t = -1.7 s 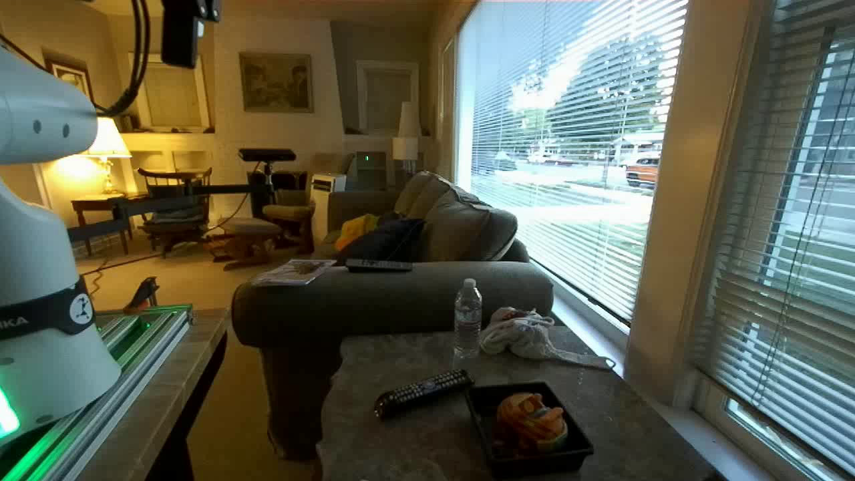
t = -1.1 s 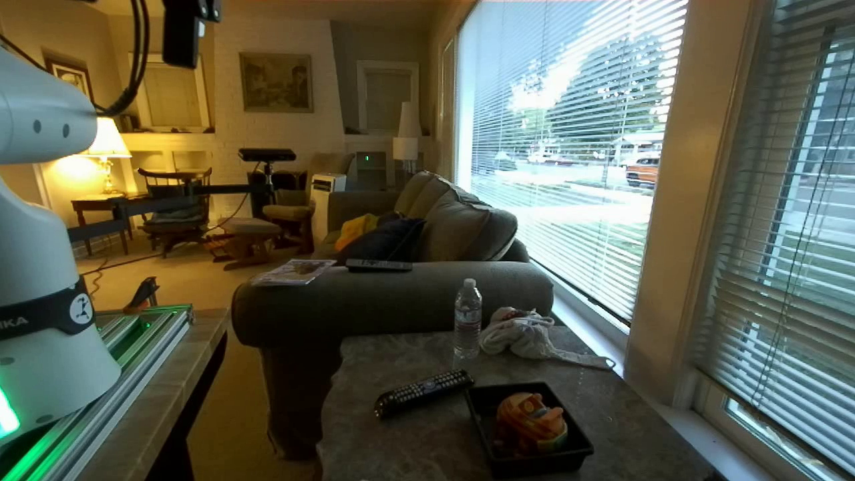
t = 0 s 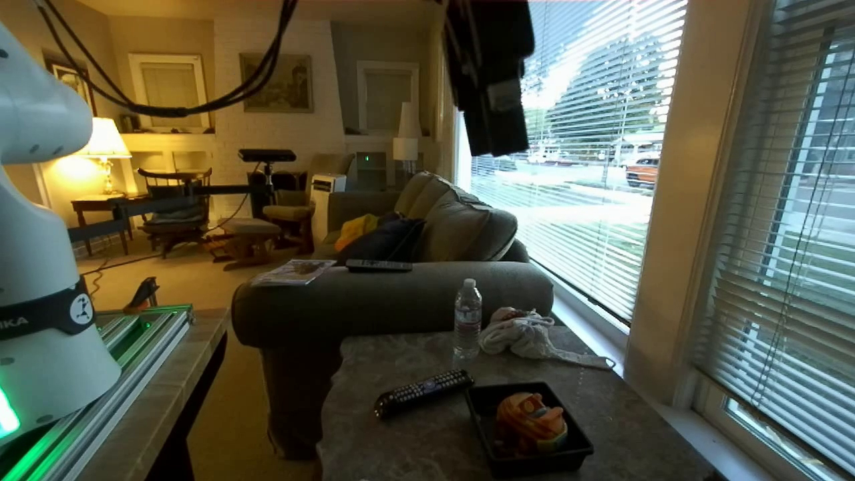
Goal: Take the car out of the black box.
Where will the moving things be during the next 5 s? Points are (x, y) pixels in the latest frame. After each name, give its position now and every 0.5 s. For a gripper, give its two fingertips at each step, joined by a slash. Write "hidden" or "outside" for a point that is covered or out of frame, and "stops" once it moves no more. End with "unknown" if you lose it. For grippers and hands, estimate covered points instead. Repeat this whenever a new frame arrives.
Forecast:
gripper: (512, 150)/(487, 154) (539, 220)/(513, 200) (543, 217)/(516, 198) (589, 328)/(559, 289) (629, 379)/(597, 336) (608, 402)/(598, 362) (598, 399)/(589, 361) (600, 424)/(599, 384) (582, 428)/(590, 393) (570, 414)/(591, 387) (539, 400)/(567, 382)

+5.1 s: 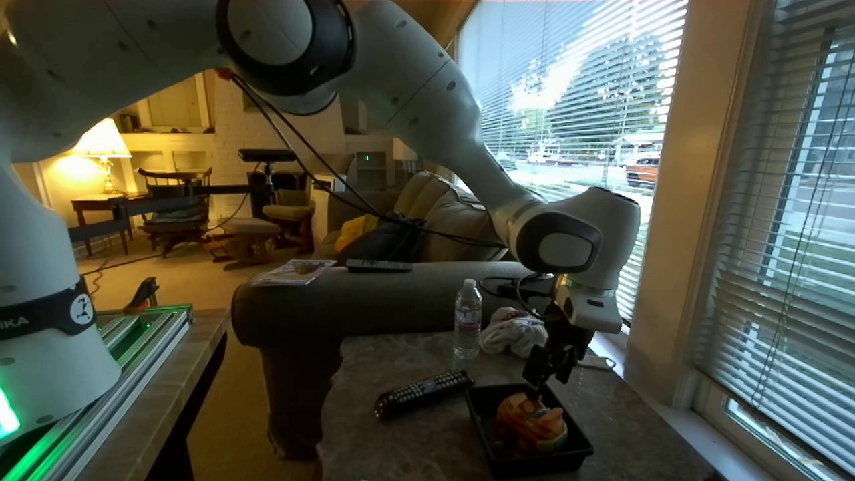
orange toy car: (532, 424) (532, 424) (532, 424) (532, 424) (532, 424) (532, 424) (532, 424) (533, 423) (533, 420) (535, 399) (536, 371)
gripper: (533, 399)/(561, 383) (519, 419)/(547, 404) (525, 427)/(552, 410) (536, 422)/(562, 403) (539, 421)/(563, 401) (532, 421)/(556, 402) (528, 430)/(552, 412) (535, 435)/(554, 421) (536, 431)/(554, 416) (535, 393)/(550, 381) (530, 359)/(543, 348)

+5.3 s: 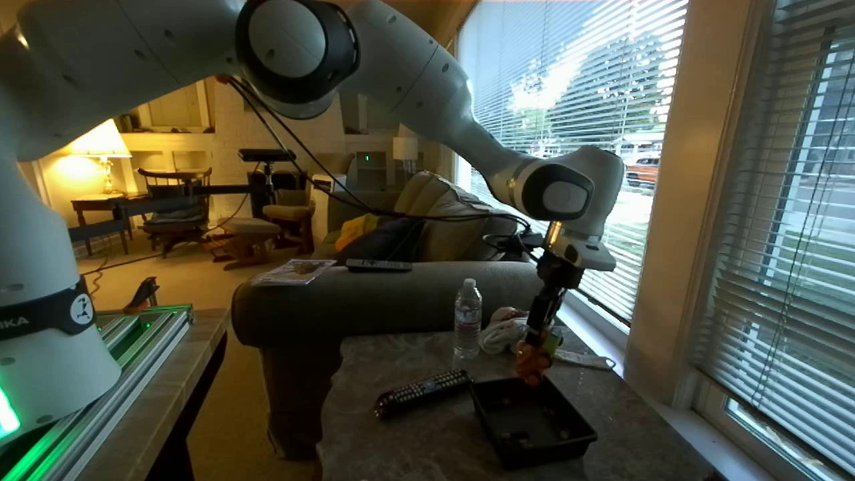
orange toy car: (537, 357) (553, 346) (565, 346) (576, 351) (586, 357) (592, 371) (590, 384) (603, 413) (609, 422) (615, 430) (616, 430)
gripper: (532, 345)/(543, 334) (546, 330)/(555, 317) (568, 339)/(577, 322) (578, 342)/(589, 322) (577, 352)/(593, 333) (578, 364)/(597, 346) (572, 371)/(594, 356) (573, 374)/(593, 361) (570, 374)/(601, 357) (558, 366)/(583, 348) (544, 339)/(555, 322)

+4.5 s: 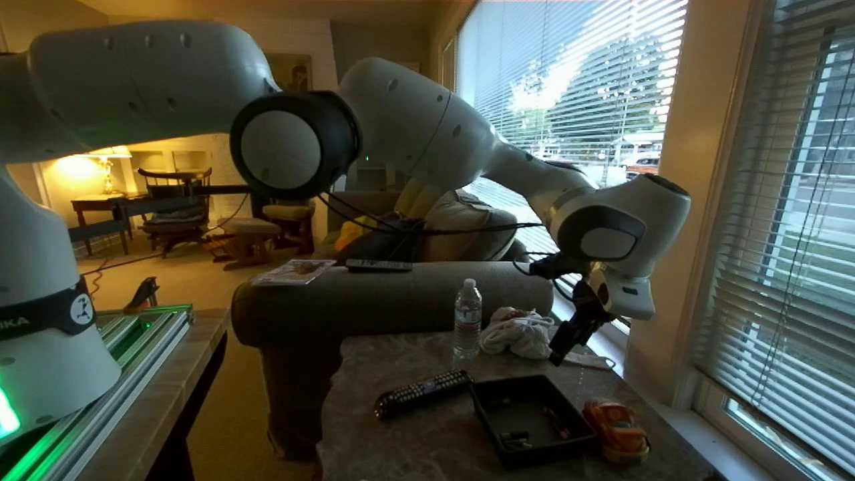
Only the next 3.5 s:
gripper: (556, 364)/(580, 347) (544, 337)/(554, 320) (559, 310)/(553, 289) (570, 307)/(560, 285) (542, 296)/(532, 275) (540, 286)/(527, 269) (571, 290)/(553, 275) (560, 294)/(543, 278)

